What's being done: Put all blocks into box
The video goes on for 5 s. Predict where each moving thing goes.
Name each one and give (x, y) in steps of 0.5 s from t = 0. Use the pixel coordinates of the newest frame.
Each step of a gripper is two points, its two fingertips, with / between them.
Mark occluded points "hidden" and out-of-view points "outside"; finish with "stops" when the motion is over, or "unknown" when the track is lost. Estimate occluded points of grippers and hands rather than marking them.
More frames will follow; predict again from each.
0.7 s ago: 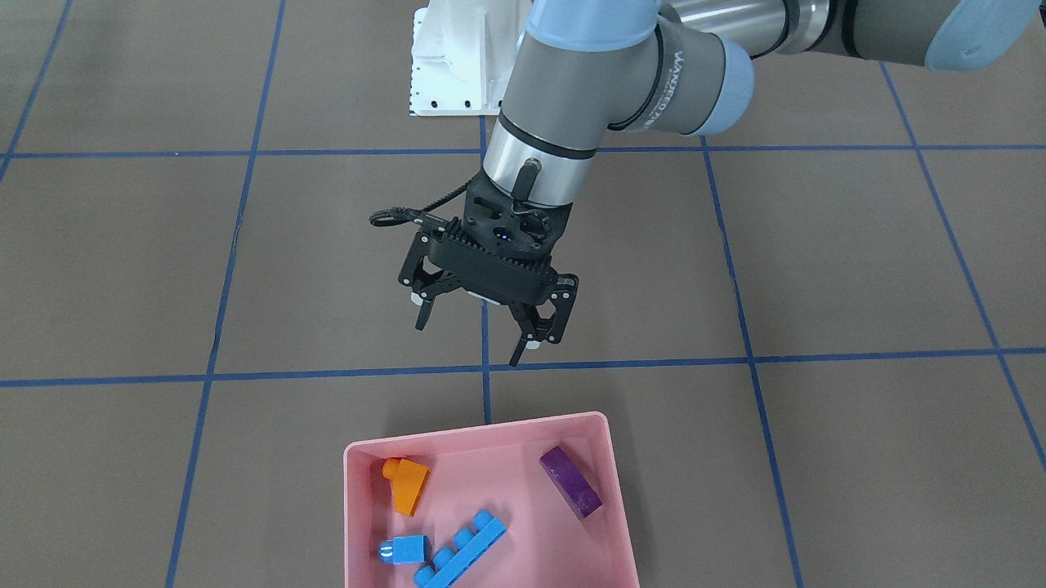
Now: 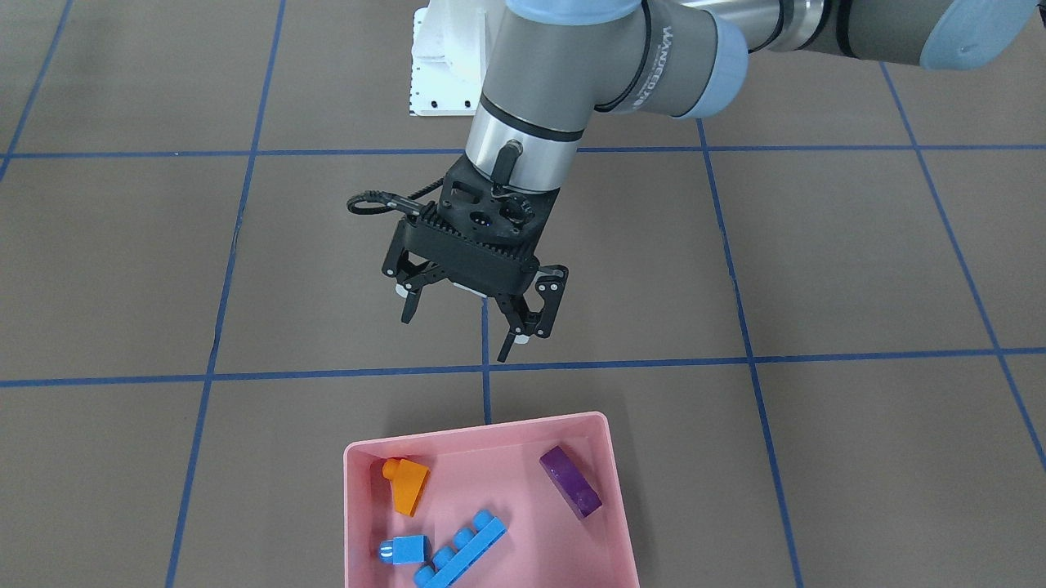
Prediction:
green block: hidden hidden hidden hidden hidden hidden hidden (240, 434) (391, 476) (473, 479) (521, 478)
robot's left gripper: (499, 354)/(413, 319) (502, 355)/(416, 321) (519, 350)/(435, 320) (603, 334)/(532, 302) (735, 333)/(666, 301) (849, 304)/(775, 278) (957, 284)/(880, 264) (1044, 262)/(961, 243) outside/(975, 232) outside/(981, 224) outside/(994, 217)
robot's right gripper: outside outside outside outside outside outside (16, 425)/outside (244, 460)/(212, 452) (398, 502)/(369, 492) (467, 491)/(435, 481) (485, 477)/(407, 454)

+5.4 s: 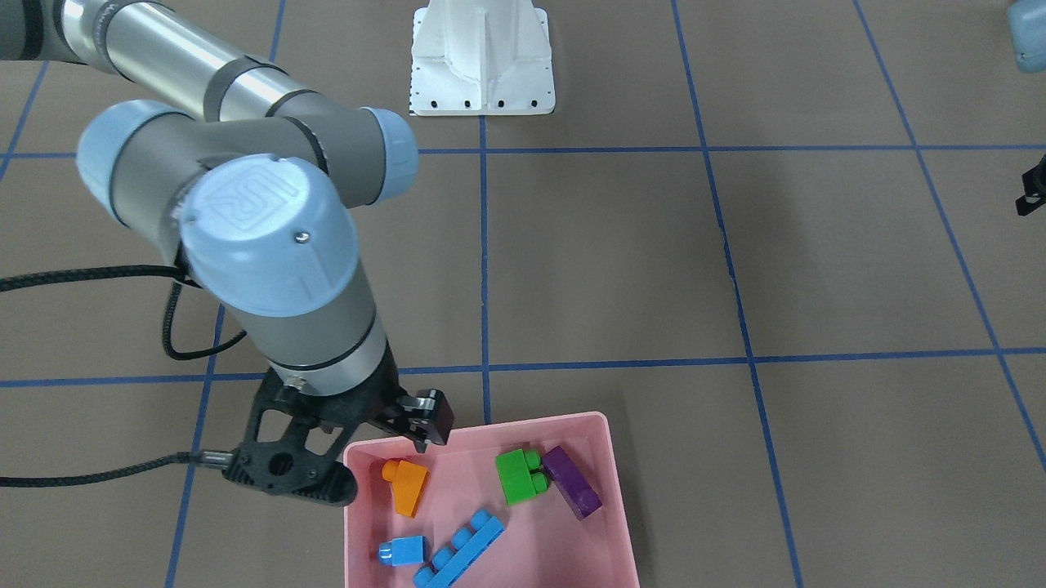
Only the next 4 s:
robot's left gripper: outside/(1022, 209) outside outside outside outside stops
robot's right gripper: (421, 443)/(337, 426) (220, 413)/(134, 412) outside outside outside outside outside outside outside

